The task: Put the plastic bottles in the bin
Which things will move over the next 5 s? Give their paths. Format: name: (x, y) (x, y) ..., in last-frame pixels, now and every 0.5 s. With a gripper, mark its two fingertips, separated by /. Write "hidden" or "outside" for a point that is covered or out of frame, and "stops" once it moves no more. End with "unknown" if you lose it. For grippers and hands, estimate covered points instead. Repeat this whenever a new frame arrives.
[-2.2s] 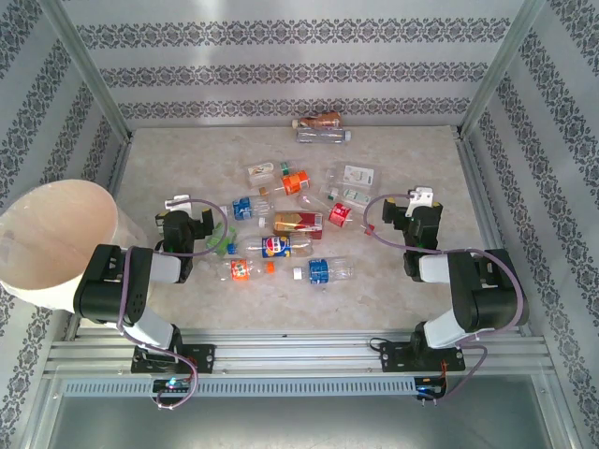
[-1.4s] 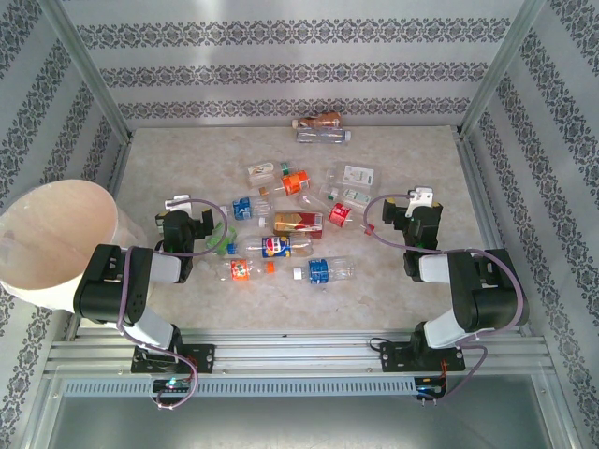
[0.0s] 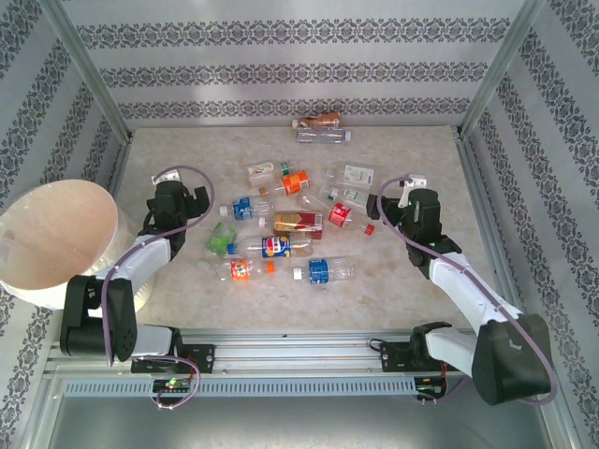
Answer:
blue-label water bottle: (325, 270) (325, 270) (325, 270) (325, 270) (331, 244) (332, 208) (312, 173) (294, 162) (277, 155) (218, 158) (98, 177)
robot's left gripper: (165, 199)/(198, 192) (184, 210)/(213, 197) (194, 210)/(222, 197) (194, 210)/(223, 198) (212, 203)/(240, 193) (234, 196)/(260, 191) (262, 181)/(286, 192) (283, 173)/(300, 190) (288, 168)/(298, 178) (218, 159)/(240, 161) (70, 187)/(98, 176)
robot's right gripper: (376, 196)/(408, 198) (360, 233)/(376, 262) (349, 249)/(358, 281) (332, 255)/(339, 283) (340, 256)/(345, 275) (339, 188)/(351, 203) (311, 150)/(325, 157) (285, 144)/(299, 149) (279, 141)/(295, 145) (318, 116)/(346, 118) (334, 118)/(364, 125)

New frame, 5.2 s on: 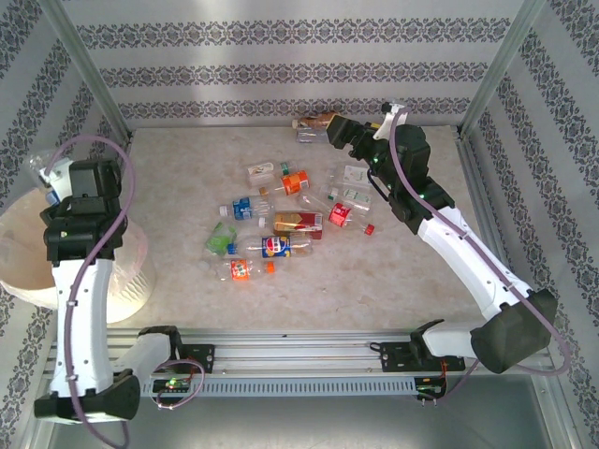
orange-cap soda bottle: (242, 269) (242, 269) (242, 269) (242, 269) (242, 269) (242, 269) (243, 271) (244, 273) (252, 257) (262, 236) (299, 197)
robot's left gripper: (56, 213)/(83, 200) (75, 239)/(96, 223) (82, 235)/(103, 218) (61, 225)/(94, 193) (92, 198)/(119, 169) (184, 164)/(211, 153) (188, 173)/(217, 156) (180, 175)/(210, 156) (181, 175)/(211, 157) (207, 170)/(234, 156) (256, 173)/(283, 172)
robot's right gripper: (336, 117)/(366, 125) (338, 117)/(364, 127) (340, 118)/(365, 130) (348, 144)/(374, 158) (340, 180)/(367, 193) (282, 249)/(302, 228) (257, 283)/(256, 256) (248, 286)/(244, 261) (251, 284)/(249, 266) (262, 245)/(268, 228) (299, 199)/(313, 196)

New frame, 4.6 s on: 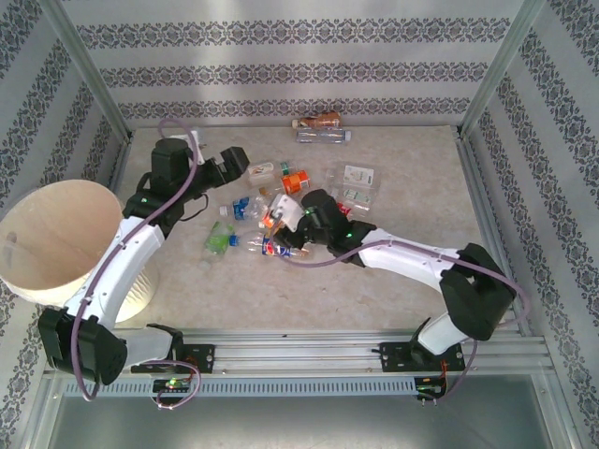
orange-cap soda bottle: (274, 220) (305, 192) (295, 190) (290, 187) (208, 152) (148, 186) (88, 220) (28, 254) hidden hidden hidden
robot's left gripper: (218, 167)/(245, 156) (266, 176)/(291, 175) (284, 172)/(301, 169) (285, 168)/(298, 166) (193, 127)/(218, 126) (32, 155)/(61, 143) (2, 231)/(26, 217) outside/(22, 237) (19, 243)/(49, 213) (108, 186)/(137, 159) (197, 165)/(221, 152)
robot's right gripper: (271, 231)/(280, 215) (295, 200)/(308, 198) (278, 201)/(289, 196) (270, 194)/(289, 184) (300, 172)/(326, 166) (319, 165)/(345, 168) (316, 165)/(341, 169) (316, 167)/(342, 172) (324, 172)/(349, 179) (358, 185)/(377, 208) (358, 177)/(383, 189)

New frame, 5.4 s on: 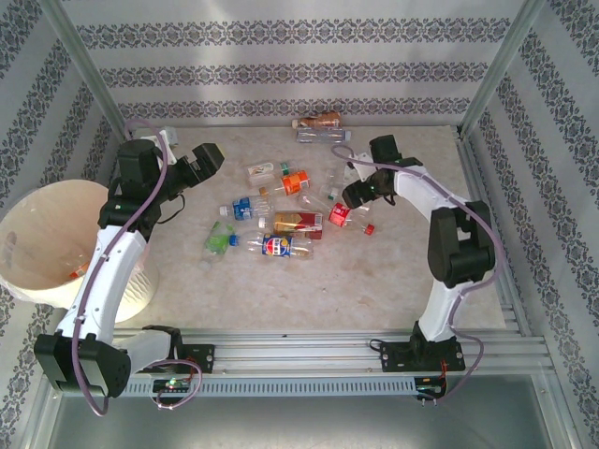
clear bottle with green neck band: (350, 196) (347, 193) (353, 190) (353, 186) (352, 179) (345, 157) (296, 168) (287, 173) (284, 177) hidden hidden
robot's left gripper: (196, 166)/(220, 152) (194, 166)/(219, 152) (195, 167)/(220, 153) (196, 168)/(220, 153) (206, 165)/(229, 151) (260, 165)/(282, 157) (283, 166)/(303, 159) (276, 154)/(291, 150) (278, 154)/(289, 152) (227, 149)/(242, 147) (104, 132)/(124, 126)
robot's right gripper: (349, 198)/(371, 187) (350, 199)/(367, 187) (353, 202)/(371, 186) (358, 203)/(373, 190) (360, 198)/(374, 187) (344, 184)/(358, 179) (296, 192)/(307, 188) (285, 194)/(296, 189) (281, 199)/(295, 192) (331, 162)/(353, 166) (348, 160)/(366, 176)

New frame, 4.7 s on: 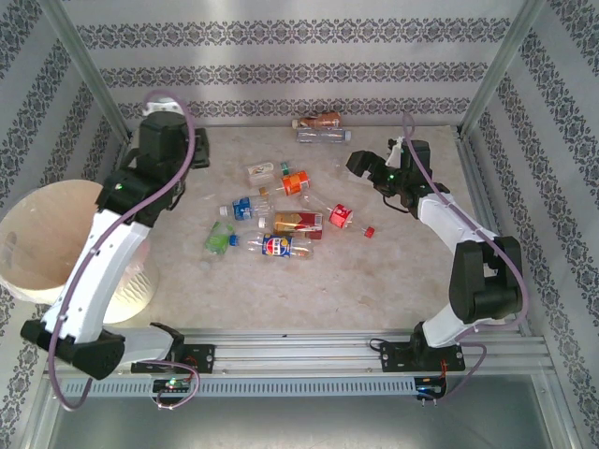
robot's left gripper: (181, 137)/(199, 135) (42, 151)/(61, 141) (37, 208)/(50, 194) (59, 225)/(73, 203) (86, 196)/(107, 166) (172, 158)/(199, 141) (230, 155)/(256, 145) (216, 167)/(244, 154) (226, 175)/(252, 162) (229, 173)/(255, 161) (237, 172)/(262, 160)
robot's right gripper: (348, 162)/(368, 176) (348, 157)/(366, 173) (345, 151)/(365, 162) (336, 149)/(360, 153) (348, 148)/(376, 151) (360, 161)/(389, 154) (358, 168)/(378, 150) (361, 174)/(374, 153) (364, 180)/(375, 158) (366, 192)/(374, 174) (364, 179)/(377, 162)

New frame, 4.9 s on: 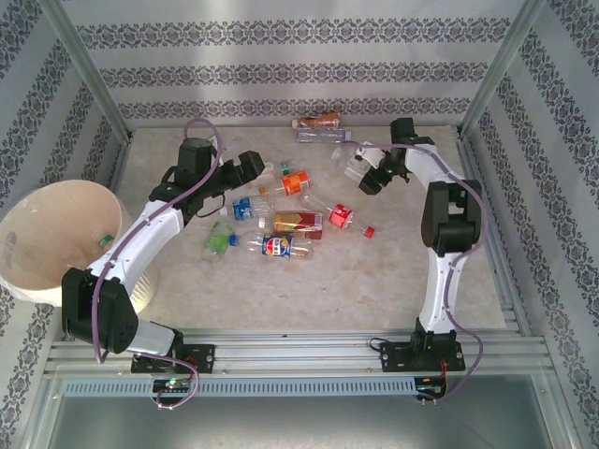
square clear bottle with white label: (356, 165) (342, 148) (314, 160) (310, 156) (307, 150) (302, 154) (292, 166) (291, 166) (241, 150) (136, 152) (74, 214)
robot's left gripper: (236, 176)/(261, 163) (261, 175)/(284, 165) (276, 168)/(299, 162) (278, 162)/(298, 157) (277, 155)/(296, 150) (287, 155)/(304, 154) (285, 155)/(302, 151) (286, 157)/(297, 154) (226, 135)/(244, 133) (115, 144)/(142, 136) (37, 191)/(63, 181)
robot's right gripper: (363, 186)/(374, 169) (342, 173)/(360, 154) (307, 189)/(326, 175) (299, 186)/(319, 174) (294, 180)/(313, 171) (294, 181)/(312, 174) (286, 194)/(304, 182) (286, 195)/(308, 177) (287, 189)/(307, 162) (298, 162)/(324, 143) (305, 151)/(332, 139)

